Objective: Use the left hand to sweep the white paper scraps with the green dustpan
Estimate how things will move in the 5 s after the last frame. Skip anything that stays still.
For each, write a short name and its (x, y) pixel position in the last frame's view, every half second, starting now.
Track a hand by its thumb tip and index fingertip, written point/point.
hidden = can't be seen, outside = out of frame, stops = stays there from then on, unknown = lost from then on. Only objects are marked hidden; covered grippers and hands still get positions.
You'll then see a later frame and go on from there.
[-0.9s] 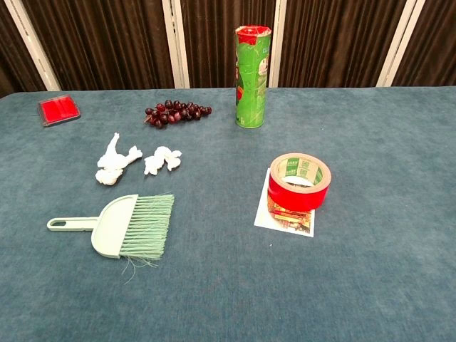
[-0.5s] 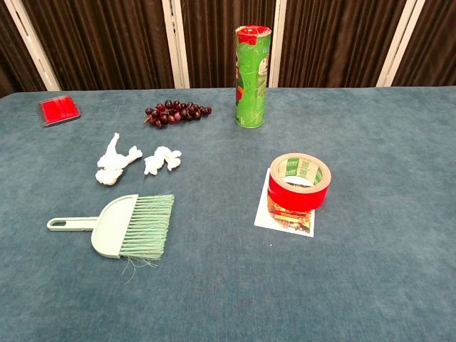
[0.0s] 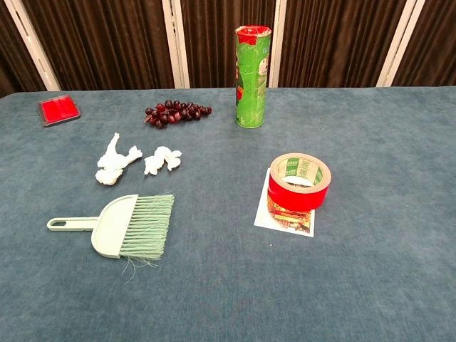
light green hand brush: (120, 226) (120, 226) (119, 227) (122, 207) (147, 164) (169, 157) (120, 148) (71, 107) (131, 142) (77, 156) (14, 130)
long crumpled white paper scrap: (118, 155) (118, 155) (118, 155) (118, 155) (118, 155) (118, 155) (113, 157) (86, 162) (73, 163) (66, 164) (46, 163)
curled crumpled white paper scrap: (162, 160) (162, 160) (162, 160) (162, 160) (162, 160) (162, 160) (142, 157) (104, 146) (84, 150) hidden (71, 152)
small white paper ball: (108, 176) (108, 176) (108, 176) (108, 176) (108, 176) (108, 176) (108, 176) (66, 187) (55, 190) stops
left robot hand with orange fingertips: outside outside (77, 235)/(88, 213) (87, 212)/(93, 193) (112, 161)/(116, 144) (137, 152)/(141, 138) (90, 143)/(95, 130) (38, 104)/(40, 91) (100, 137)/(104, 124) (44, 151)/(48, 138) outside

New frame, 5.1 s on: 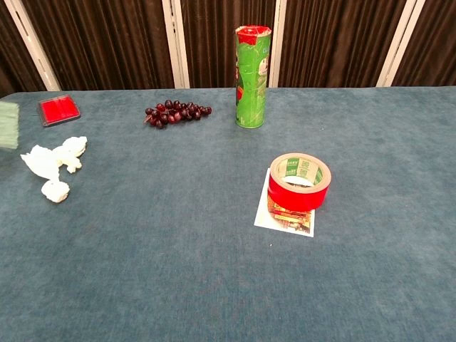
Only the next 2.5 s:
light green hand brush: (2, 124) (48, 170) (34, 187) (4, 125) (9, 128) (57, 264)
small white paper ball: (55, 190) (55, 190) hidden (31, 181) stops
left robot hand with orange fingertips: outside (7, 161)/(16, 146) (0, 181)/(4, 165) outside outside (0, 242)/(12, 208)

